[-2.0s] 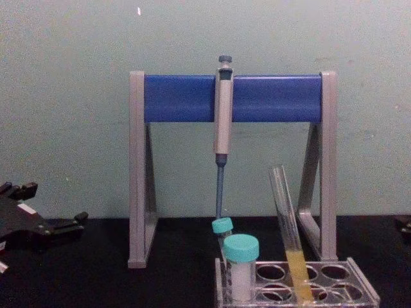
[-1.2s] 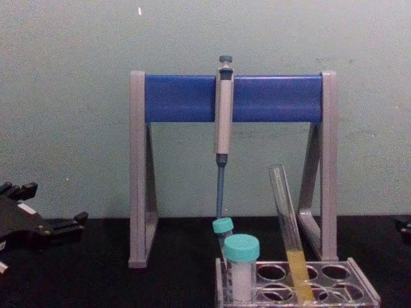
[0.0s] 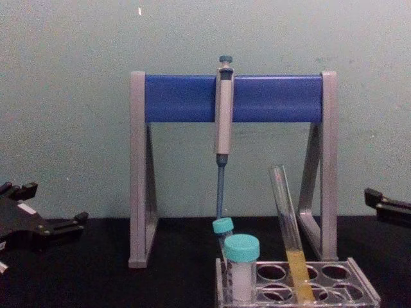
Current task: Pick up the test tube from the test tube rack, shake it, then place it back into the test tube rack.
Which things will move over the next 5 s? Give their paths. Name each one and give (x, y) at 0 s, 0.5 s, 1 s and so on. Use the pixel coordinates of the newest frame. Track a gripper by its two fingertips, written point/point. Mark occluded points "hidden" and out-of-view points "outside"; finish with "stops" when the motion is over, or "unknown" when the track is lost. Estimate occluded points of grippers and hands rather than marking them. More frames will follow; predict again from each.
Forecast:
glass test tube with yellow liquid: (292, 238) (292, 238) (292, 238) (292, 238) (292, 238) (292, 238) (292, 238) (292, 238) (294, 237) (295, 235) (299, 219)
robot's right gripper: (368, 193)/outside (318, 187)/(359, 152) (274, 202)/(312, 171) (261, 209)/(298, 183) (263, 214)/(300, 189) (264, 217)/(301, 191) (264, 217)/(301, 191) (269, 212)/(294, 195) (279, 206)/(288, 200) (279, 206)/(288, 200) (287, 183)/(296, 178)

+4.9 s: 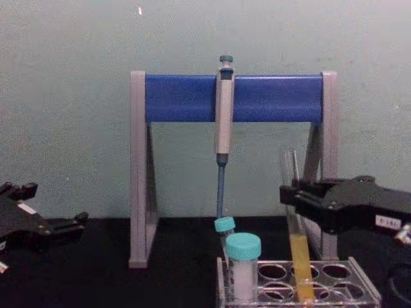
glass test tube with yellow liquid: (297, 228) (306, 181) (317, 156) (303, 153) (319, 168) (331, 154) (318, 139) (329, 161) (331, 160) (315, 152) (308, 154)
robot's right gripper: (285, 192)/(294, 186) (295, 143)/(305, 138) (314, 115)/(324, 111) (301, 113)/(310, 109) (303, 137)/(311, 130) (318, 120)/(328, 112) (317, 98)/(326, 96) (326, 114)/(333, 112) (326, 134)/(335, 126) (304, 116)/(315, 109) (297, 110)/(305, 107)

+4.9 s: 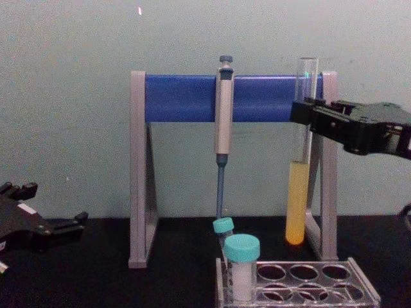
glass test tube with yellow liquid: (301, 151) (337, 166) (339, 156) (319, 145) (317, 150) (310, 171) (310, 182) (305, 195) (301, 208) (300, 220) (299, 230)
robot's right gripper: (296, 108)/(304, 105) (329, 127)/(337, 122) (328, 116)/(338, 110) (309, 102)/(318, 100) (313, 106)/(322, 104) (305, 131)/(314, 127) (303, 142)/(312, 138) (296, 155)/(305, 151) (293, 171)/(302, 166) (293, 185)/(302, 180) (290, 194)/(299, 188)

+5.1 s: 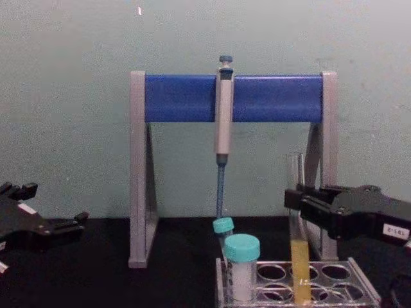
glass test tube with yellow liquid: (299, 232) (297, 235) (297, 237) (296, 237) (293, 238) stops
robot's right gripper: (290, 195)/(298, 190) (287, 203)/(296, 198) (287, 206)/(295, 200) (286, 206)/(295, 200) (276, 210)/(302, 194) (272, 211)/(309, 188) (321, 144)/(366, 124) (366, 221)/outside (365, 235)/outside stops

